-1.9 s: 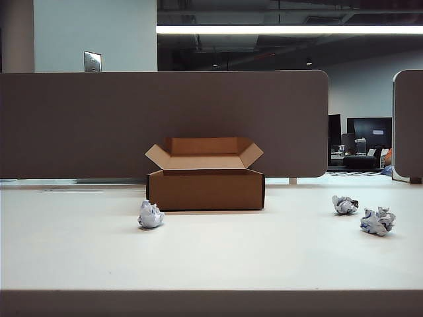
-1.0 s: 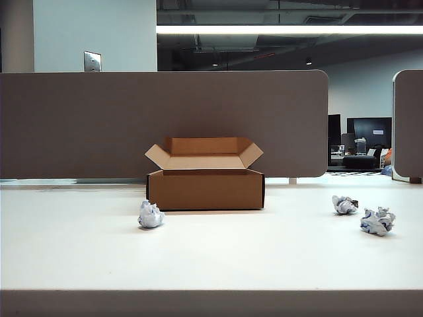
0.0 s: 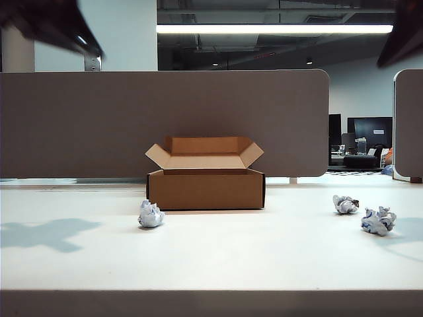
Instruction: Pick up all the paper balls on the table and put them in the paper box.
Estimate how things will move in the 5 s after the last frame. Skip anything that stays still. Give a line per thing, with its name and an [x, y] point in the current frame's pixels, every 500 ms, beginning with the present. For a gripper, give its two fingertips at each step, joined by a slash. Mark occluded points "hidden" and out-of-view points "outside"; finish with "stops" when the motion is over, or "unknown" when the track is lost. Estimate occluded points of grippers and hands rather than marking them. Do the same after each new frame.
white crumpled paper ball: [151, 215] [151, 215] [151, 215] [151, 215] [151, 215] [151, 215] [151, 215] [151, 215] [150, 216] [155, 201] [168, 166]
blue-marked crumpled paper ball: [378, 221] [378, 221] [378, 221] [378, 221] [378, 221] [378, 221] [378, 221] [377, 222] [375, 222] [370, 216] [336, 195]
robot's left gripper: [94, 59]/[98, 58] [111, 140]/[132, 135] [126, 173]/[150, 166] [140, 193]/[165, 196] [138, 206]/[162, 210] [144, 211]/[168, 215] [142, 220]/[168, 225] [152, 223]/[163, 224] [155, 223]/[162, 224] [155, 220]/[161, 221] [181, 136]/[187, 135]
robot's right gripper: [383, 65]/[385, 65] [343, 136]/[382, 137] [349, 179]/[394, 180] [352, 185]/[397, 186] [350, 185]/[396, 187] [341, 197]/[387, 201] [354, 225]/[395, 226] [370, 227]/[386, 228] [373, 226]/[380, 227] [369, 222]/[375, 223] [319, 162]/[325, 163]

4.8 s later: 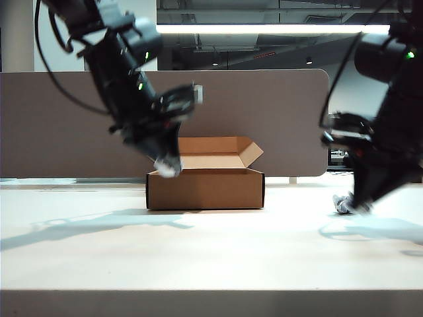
white crumpled paper ball: [168, 166] hidden [182, 180] hidden hidden hidden hidden hidden hidden hidden hidden
blue-marked crumpled paper ball: [360, 202] [287, 179] hidden hidden hidden hidden hidden hidden hidden hidden hidden
black-marked crumpled paper ball: [346, 205] [346, 205] [346, 205] [346, 205] [346, 205] [346, 203] [314, 175] [241, 115] hidden hidden hidden
robot's left gripper: [175, 167]/[180, 167] [182, 106]/[188, 106] [169, 129]/[188, 129] [150, 112]/[169, 108] [101, 116]/[120, 107] [102, 108]/[121, 99] [102, 108]/[121, 99] [104, 106]/[123, 97] [113, 98]/[118, 95] outside outside
robot's right gripper: [354, 204]/[360, 205] [260, 113]/[264, 115] [224, 127]/[239, 133] [292, 159]/[309, 157] [339, 210]/[362, 204] [337, 215]/[355, 211] [352, 211]/[355, 211] [234, 120]/[237, 122] [213, 102]/[237, 119] outside outside

